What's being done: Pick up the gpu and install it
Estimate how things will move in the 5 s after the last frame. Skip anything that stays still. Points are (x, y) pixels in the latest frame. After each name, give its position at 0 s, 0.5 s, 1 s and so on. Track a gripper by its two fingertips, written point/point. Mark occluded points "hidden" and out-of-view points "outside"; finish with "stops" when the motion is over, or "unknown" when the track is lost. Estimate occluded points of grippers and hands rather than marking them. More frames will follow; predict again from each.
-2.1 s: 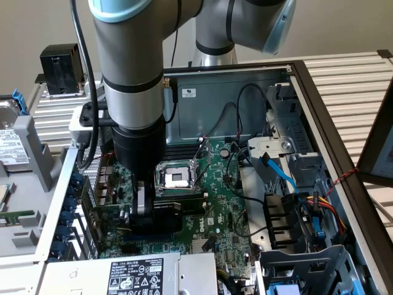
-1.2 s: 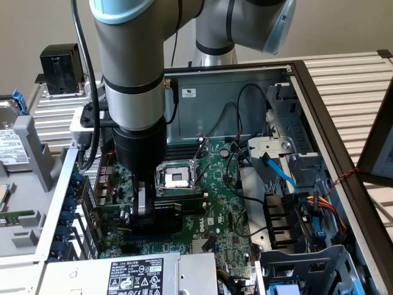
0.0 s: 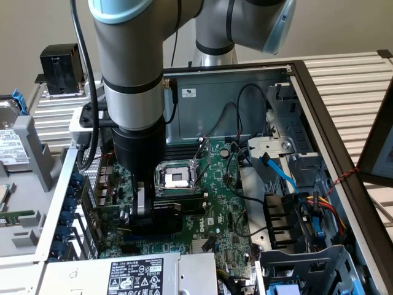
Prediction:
black two-finger gripper: (146, 226)/(146, 218) (146, 226)/(146, 218) (146, 227)/(146, 219) (146, 227)/(146, 219) (146, 227)/(146, 219) (146, 227)/(146, 220) (146, 228)/(146, 220) (146, 228)/(146, 220) (145, 228)/(146, 218) (144, 222)/(145, 210) (142, 217)/(143, 201)

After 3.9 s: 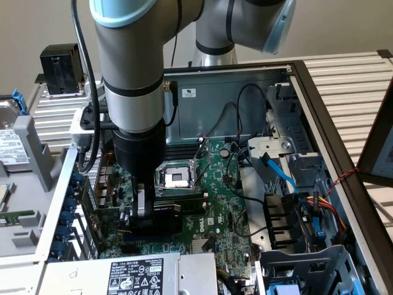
black two-finger gripper: (146, 229)/(146, 219) (144, 223)/(145, 211) (142, 218)/(144, 203) (141, 212)/(142, 195) (139, 207)/(141, 186) (138, 204)/(140, 183) (138, 204)/(140, 182) (138, 203)/(140, 181) (138, 200)/(140, 183) (138, 197)/(139, 185) (138, 194)/(138, 187)

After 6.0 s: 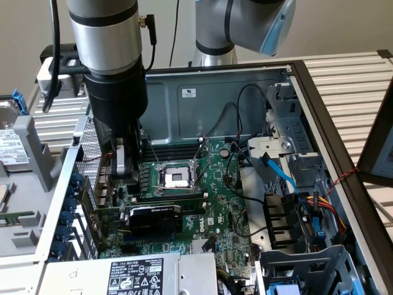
black two-finger gripper: (133, 193)/(134, 189) (131, 196)/(132, 192) (131, 200)/(131, 196) (131, 205)/(132, 201) (131, 208)/(132, 204) (132, 209)/(132, 205) (132, 210)/(132, 206) (132, 210)/(133, 206) (133, 208)/(133, 204) (136, 210)/(137, 206) (143, 210)/(143, 206)

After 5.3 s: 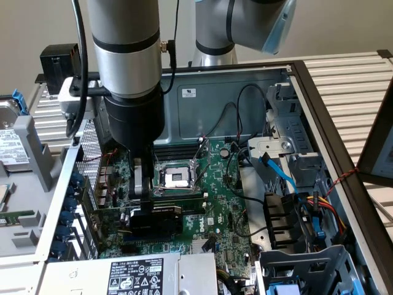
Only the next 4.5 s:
black two-finger gripper: (147, 210)/(147, 206) (148, 209)/(148, 205) (149, 208)/(149, 204) (149, 208)/(150, 204) (148, 209)/(149, 205) (148, 209)/(148, 206) (144, 204)/(144, 200) (138, 197)/(139, 193) (136, 192)/(136, 188) (135, 189)/(136, 185)

